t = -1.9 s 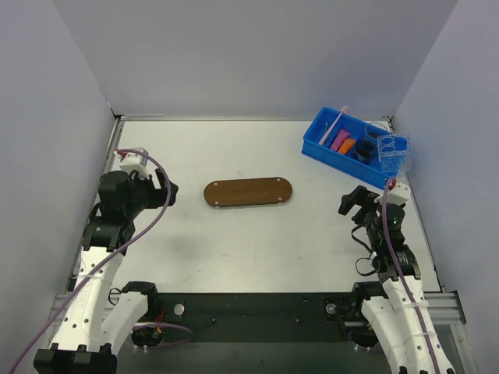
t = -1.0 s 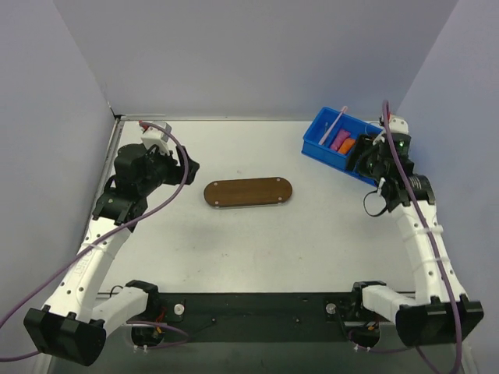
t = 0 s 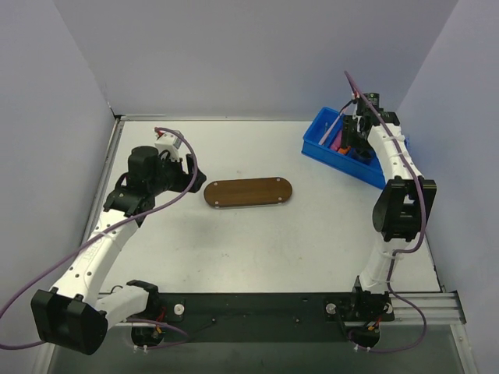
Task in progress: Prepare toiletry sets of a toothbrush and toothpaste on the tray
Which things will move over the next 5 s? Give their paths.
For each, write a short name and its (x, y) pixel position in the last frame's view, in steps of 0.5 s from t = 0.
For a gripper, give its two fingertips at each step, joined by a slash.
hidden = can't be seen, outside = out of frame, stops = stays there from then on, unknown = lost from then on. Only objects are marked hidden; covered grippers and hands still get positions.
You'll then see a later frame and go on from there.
clear cup with brown band: (364, 150) (364, 150) (364, 150) (364, 150) (363, 150) (362, 150) (358, 148) (355, 145) (339, 148) (311, 158) (279, 168)
robot's right gripper: (345, 149)/(359, 149) (348, 153)/(360, 152) (353, 152)/(359, 152) (354, 151)/(357, 151) (354, 151)/(357, 151) (353, 150)/(355, 149) (352, 145)/(355, 145) (353, 136)/(355, 136) (337, 135)/(339, 134) (300, 160)/(302, 158) (272, 167)/(274, 164)

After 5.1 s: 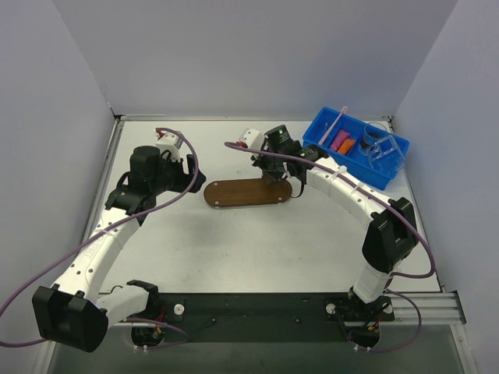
clear cup with brown band: (271, 171) hidden hidden hidden hidden hidden hidden hidden (217, 191) (217, 188) (217, 185)
robot's left gripper: (185, 174)/(205, 177) (191, 175)/(210, 177) (214, 186)/(227, 184) (231, 197)/(243, 197) (229, 206)/(243, 209) (238, 210)/(245, 213) (242, 218)/(242, 218) (235, 208)/(235, 208) (207, 185)/(207, 185) (207, 182)/(207, 182) (207, 179)/(207, 179)
robot's right gripper: (267, 170)/(268, 168) (253, 190)/(254, 187) (253, 206)/(253, 203) (248, 222)/(248, 219) (248, 226)/(247, 223) (247, 235)/(246, 232) (247, 236)/(246, 233) (247, 232)/(247, 218) (270, 203)/(281, 193) (286, 205)/(301, 201) (291, 205)/(307, 202)

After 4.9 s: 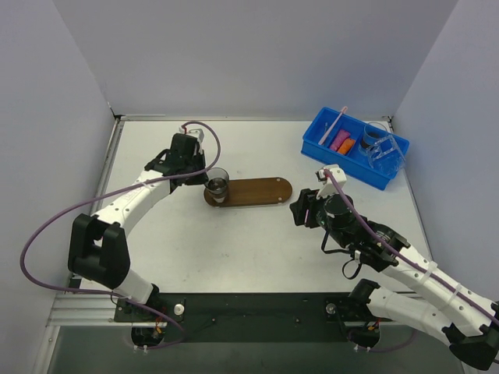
robot's left gripper: (207, 179)/(207, 179) (206, 179)/(206, 179) (206, 178)/(206, 178) (202, 174)/(211, 174) (194, 163)/(210, 163) (188, 154)/(205, 155) (189, 154)/(206, 156) (191, 155)/(207, 157) stops
robot's right gripper: (291, 205)/(306, 202) (291, 205)/(306, 202) (291, 206)/(307, 202) (291, 207)/(308, 203) (307, 191)/(328, 189) (361, 168)/(379, 176) (368, 160)/(381, 169) (371, 156)/(379, 162) (376, 152)/(381, 155) (374, 155)/(379, 158) (374, 155)/(376, 157)

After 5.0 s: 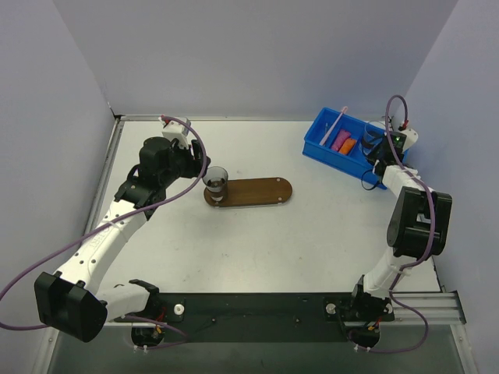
clear textured toothbrush holder: (384, 150) (383, 136) (348, 131) (294, 157) (283, 173) (272, 189) (268, 192) (265, 192) (262, 191) stops
robot's left gripper: (193, 157)/(209, 159) (194, 156)/(210, 158) (211, 160)/(225, 166) (242, 172)/(251, 182) (253, 178)/(259, 187) (260, 184)/(261, 186) (262, 185)/(262, 186) (259, 186)/(259, 186) stops
robot's right gripper: (374, 155)/(376, 157) (380, 137)/(382, 138) (342, 129)/(344, 129) (289, 179)/(290, 178) (279, 196)/(280, 195) (278, 198)/(278, 197) (278, 195)/(284, 190) (277, 194)/(288, 190) (275, 190)/(286, 188) (275, 184)/(287, 183) (274, 182)/(279, 182)

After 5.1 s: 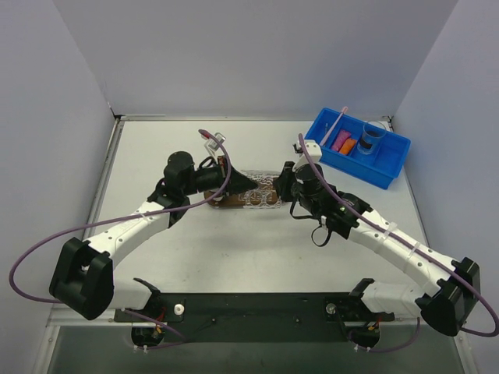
clear textured toothbrush holder: (261, 189) (266, 185) (268, 180) (263, 181) (257, 179) (252, 182) (249, 184) stops
robot's left gripper: (258, 184)/(258, 184) (255, 185)/(260, 188) (236, 172)/(247, 177) (198, 155)/(213, 157) (186, 153)/(203, 155) stops
robot's right gripper: (274, 182)/(279, 182) (278, 177)/(282, 177) (288, 175)/(292, 175) (274, 173)/(278, 173) (267, 173)/(271, 173) (262, 179)/(266, 179) (259, 178)/(263, 178) stops

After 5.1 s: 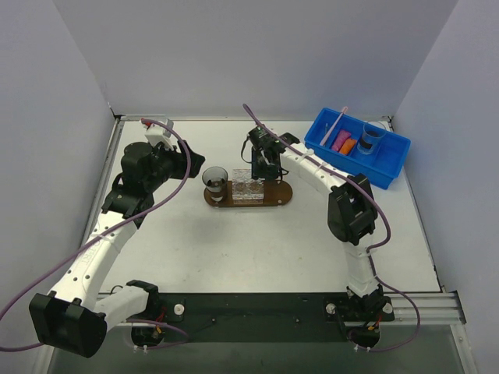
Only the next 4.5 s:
robot's right gripper: (256, 180)/(265, 180) (254, 177)/(266, 177) (264, 166)/(277, 166) (315, 147)/(330, 148) (362, 142)/(374, 150) (381, 133)/(389, 143) (379, 133)/(386, 142) (377, 139)/(383, 146) (378, 140)/(380, 143) (378, 143)/(379, 144)

